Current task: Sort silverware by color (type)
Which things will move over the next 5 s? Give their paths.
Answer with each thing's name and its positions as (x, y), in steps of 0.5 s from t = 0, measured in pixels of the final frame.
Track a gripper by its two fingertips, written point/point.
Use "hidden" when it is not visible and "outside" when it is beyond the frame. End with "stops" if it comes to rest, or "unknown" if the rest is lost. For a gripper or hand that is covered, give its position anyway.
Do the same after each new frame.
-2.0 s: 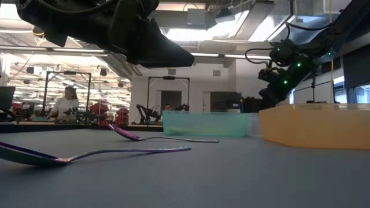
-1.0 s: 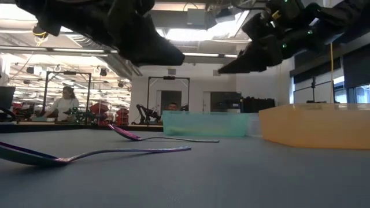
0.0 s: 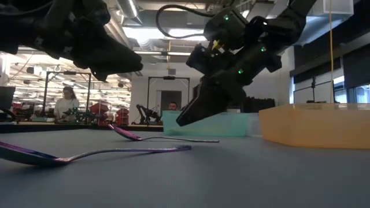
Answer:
iridescent metal spoon: (157, 137) (157, 137) (156, 137) (156, 137) (170, 128) (185, 88) (211, 119) (227, 138) stops
robot's left gripper: (143, 67)/(141, 61) (144, 65)/(143, 59) (145, 63)/(144, 57) (145, 63)/(145, 57) (142, 60)/(141, 54) (138, 58)/(136, 49) (135, 53)/(131, 43) (142, 56)/(139, 47) (142, 56)/(140, 47) (142, 55)/(139, 46) (140, 57)/(137, 49)
robot's right gripper: (180, 122)/(179, 121) (169, 127)/(169, 125) (169, 139)/(169, 137) (171, 142)/(171, 141) (181, 128)/(181, 128) (196, 89)/(196, 89) (224, 67)/(224, 67) (215, 84)/(215, 85) (184, 98)/(183, 97) (179, 124)/(178, 121) (196, 129)/(195, 124)

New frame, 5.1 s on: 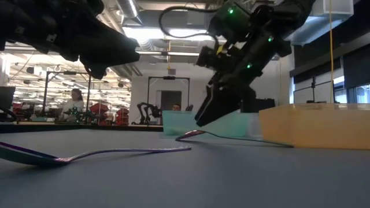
iridescent metal spoon: (228, 138) (228, 138) (230, 138) (231, 127) (231, 114) (247, 81) (265, 58) (280, 51) (291, 81) (298, 99) hidden
robot's right gripper: (199, 124)/(197, 119) (212, 135)/(210, 133) (204, 122)/(203, 124) (206, 146)/(205, 144) (207, 139)/(207, 138) (233, 74)/(233, 74) (249, 49)/(249, 49) (272, 44)/(272, 44) (288, 84)/(288, 84) (292, 111)/(292, 111) (281, 91)/(278, 91)

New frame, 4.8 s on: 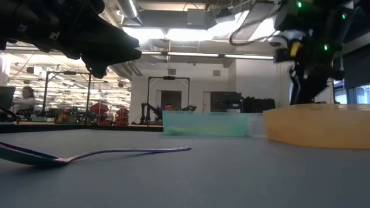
iridescent metal spoon: (82, 155) (82, 155) (82, 155) (82, 155) (83, 154) (88, 152) (112, 137) (168, 82) (218, 56) (268, 46) (283, 77)
robot's left gripper: (141, 54)/(138, 45) (142, 49)/(139, 38) (153, 58)/(146, 47) (123, 23)/(116, 9) (121, 21)/(114, 8) (120, 23)/(113, 10) (119, 22)/(112, 9) (118, 22)/(111, 8) (119, 22)/(111, 8) (119, 22)/(111, 9) (123, 23)/(116, 10)
robot's right gripper: (294, 110)/(292, 108) (257, 51)/(248, 58) (233, 59)/(220, 68) (157, 99)/(153, 102) (112, 152)/(115, 146) (120, 174)/(120, 174) (137, 153)/(137, 152) (185, 86)/(185, 86) (234, 29)/(234, 29) (268, 49)/(268, 49) (282, 88)/(282, 87)

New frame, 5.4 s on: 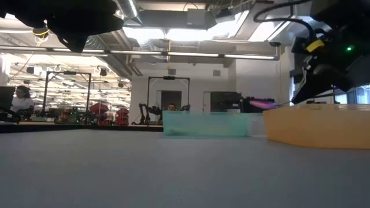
iridescent metal spoon: hidden hidden hidden hidden hidden hidden hidden hidden hidden (61, 64) (83, 58)
robot's left gripper: (123, 23)/(116, 10) (122, 22)/(115, 8) (143, 29)/(138, 15) outside outside outside outside outside outside (33, 101)/(32, 101) (125, 30)/(125, 29)
robot's right gripper: (293, 101)/(293, 101) (306, 112)/(306, 111) (289, 89)/(287, 89) outside outside outside outside outside outside outside/(198, 7) outside

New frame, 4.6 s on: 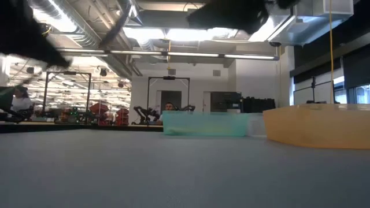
iridescent metal spoon: (61, 64) (92, 61) (138, 73) (146, 74) (176, 110) (207, 149) (207, 149) (207, 149) (225, 132) (267, 75) (305, 38)
robot's left gripper: (66, 71)/(65, 70) (135, 43)/(136, 42) (156, 48)/(157, 47) (168, 58)/(169, 58) (168, 49)/(174, 43) outside (127, 24)/(122, 4) (126, 36)/(121, 17) (125, 33)/(119, 12) (121, 32)/(114, 9) (121, 32)/(114, 10)
robot's right gripper: outside/(193, 23) outside (162, 13)/(172, 30) (165, 29)/(166, 30) (173, 29)/(173, 29) (208, 19)/(208, 19) (238, 110)/(224, 108) (215, 161)/(208, 156) (221, 152)/(220, 151) (263, 70)/(262, 70) (296, 39)/(295, 39)

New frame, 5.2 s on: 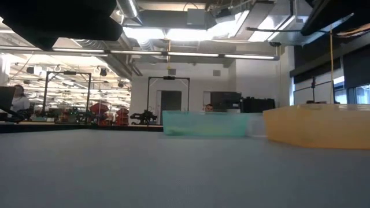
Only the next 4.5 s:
iridescent metal spoon: (318, 31) (330, 56) hidden hidden hidden hidden hidden hidden hidden hidden
robot's left gripper: (121, 32)/(114, 10) (123, 32)/(117, 11) (125, 33)/(120, 12) (126, 33)/(122, 13) (127, 33)/(122, 13) (126, 33)/(122, 13) (126, 34)/(123, 12) (128, 35)/(125, 14) (128, 35)/(125, 13) (132, 37)/(130, 16)
robot's right gripper: (306, 34)/(306, 34) (327, 57)/(326, 57) (323, 91)/(322, 91) (324, 106)/(324, 105) (339, 22)/(320, 46) outside outside outside outside outside

